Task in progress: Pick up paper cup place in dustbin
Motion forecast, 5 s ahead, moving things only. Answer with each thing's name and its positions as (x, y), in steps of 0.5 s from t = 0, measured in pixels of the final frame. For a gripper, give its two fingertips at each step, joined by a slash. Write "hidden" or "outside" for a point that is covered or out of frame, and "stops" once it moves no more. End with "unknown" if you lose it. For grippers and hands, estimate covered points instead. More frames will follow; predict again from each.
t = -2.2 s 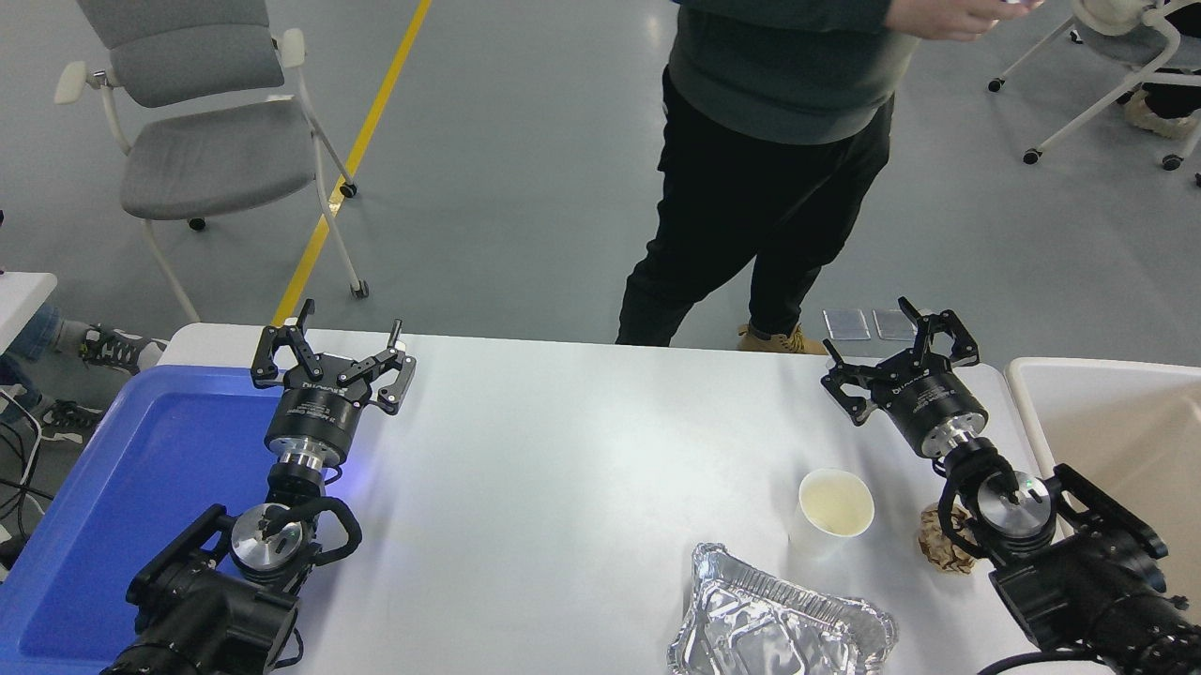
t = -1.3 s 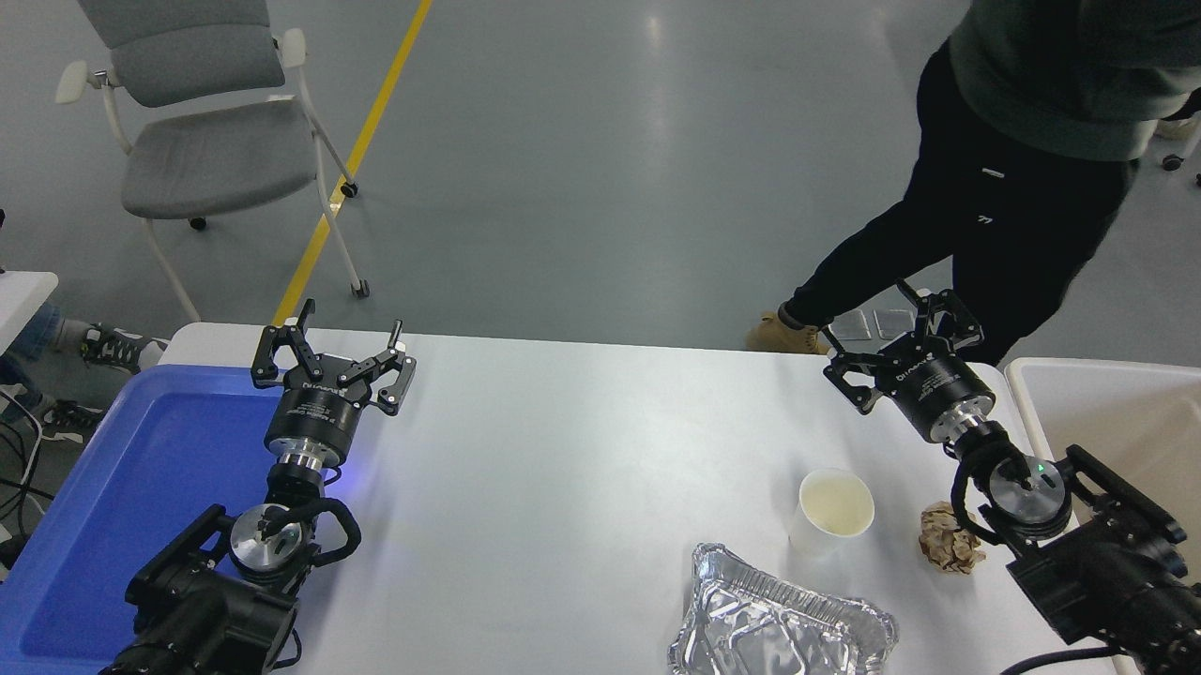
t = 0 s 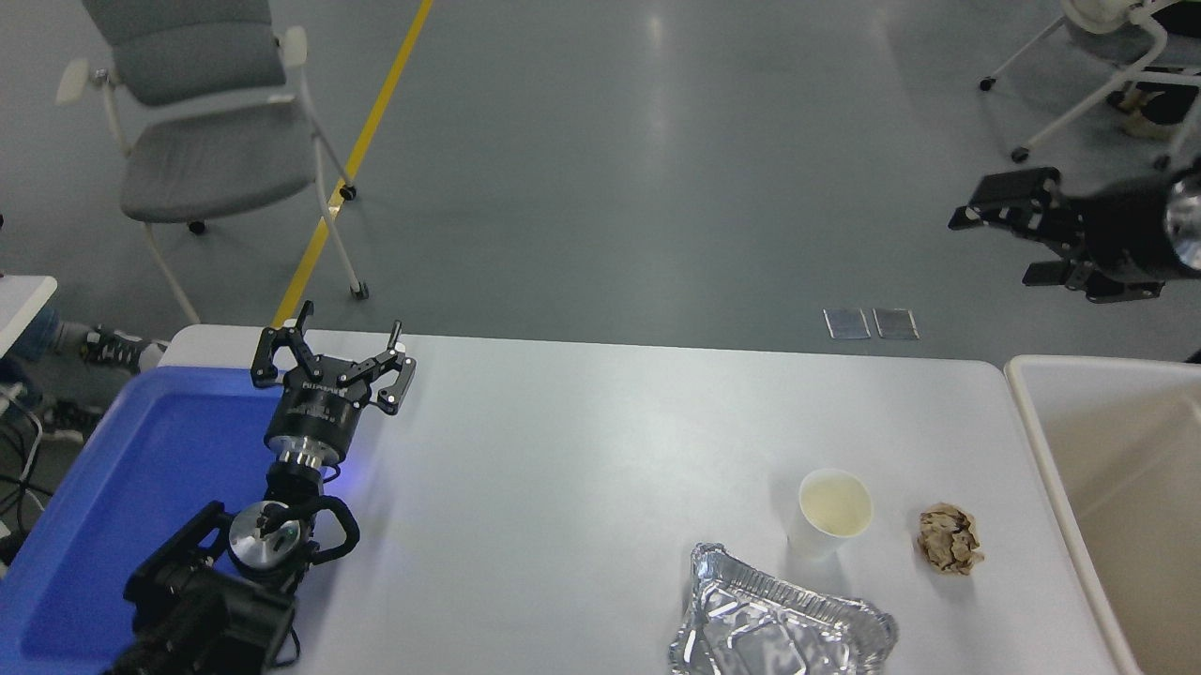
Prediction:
white paper cup: (829, 514) (829, 514) (829, 514) (829, 514) (829, 514) (829, 514) (829, 514) (830, 513) (841, 493) (879, 386) (973, 279)
robot's right gripper: (959, 216)/(1023, 271) (929, 266)/(1034, 277) (919, 324)/(1029, 318) (886, 365)/(987, 366) (839, 428)/(925, 425) (834, 485)/(912, 477) (834, 500)/(900, 493) (860, 496)/(860, 496) (867, 478)/(867, 478) (910, 371)/(910, 371) (1004, 265)/(1004, 265)

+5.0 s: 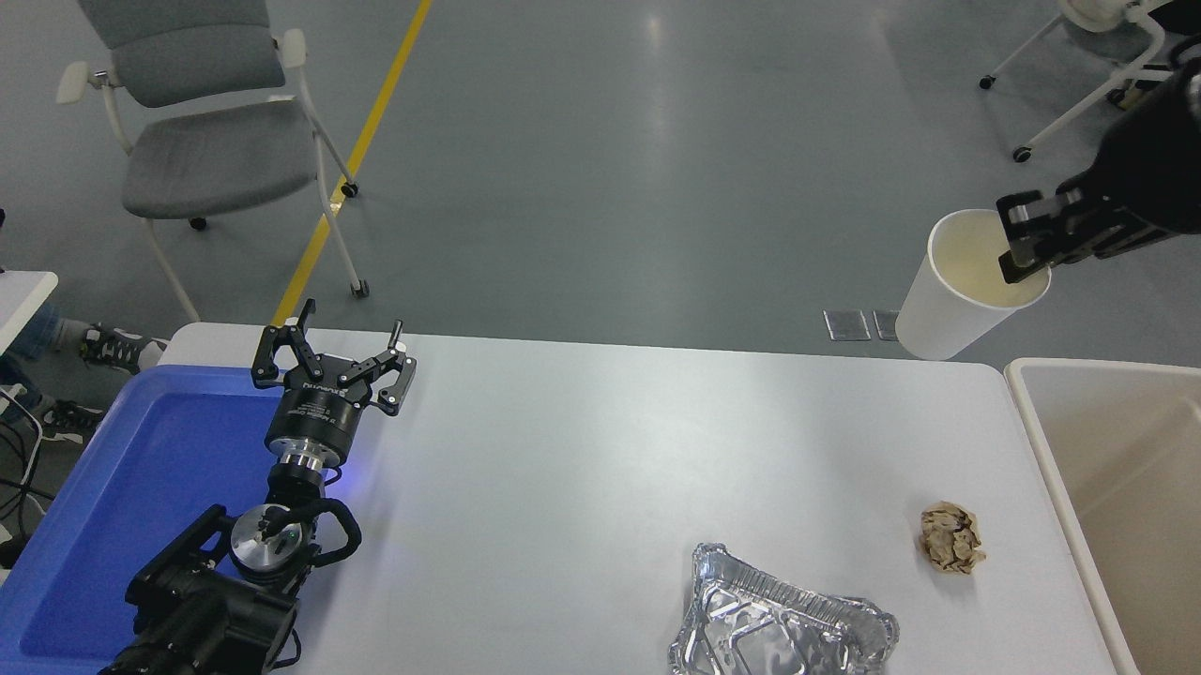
white paper cup: (968, 285) (1137, 153) (1198, 226) hidden hidden hidden hidden hidden hidden hidden hidden
robot's right gripper: (1001, 267)/(1001, 267) outside outside outside outside outside outside (1056, 155)/(1072, 232) (918, 21)/(956, 98) (855, 31)/(944, 70) (942, 289)/(1058, 289)

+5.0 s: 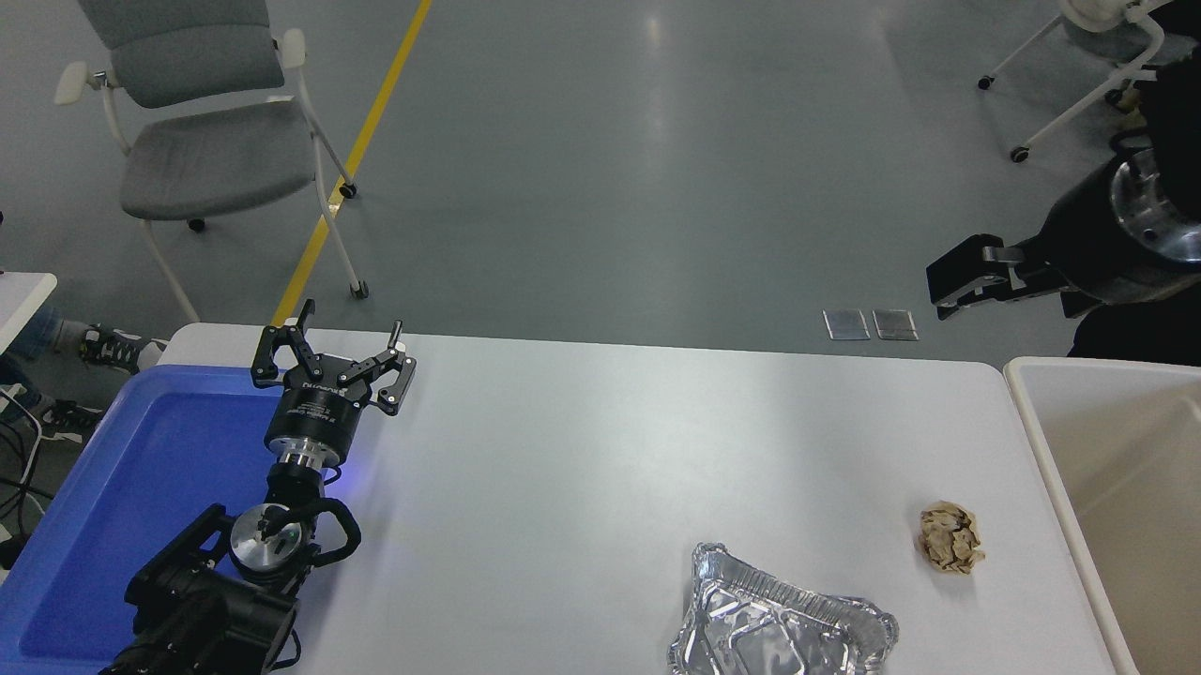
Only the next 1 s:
robot's right gripper: (944, 296)/(1060, 295) (982, 412)/(1102, 410) (992, 449)/(1117, 449)

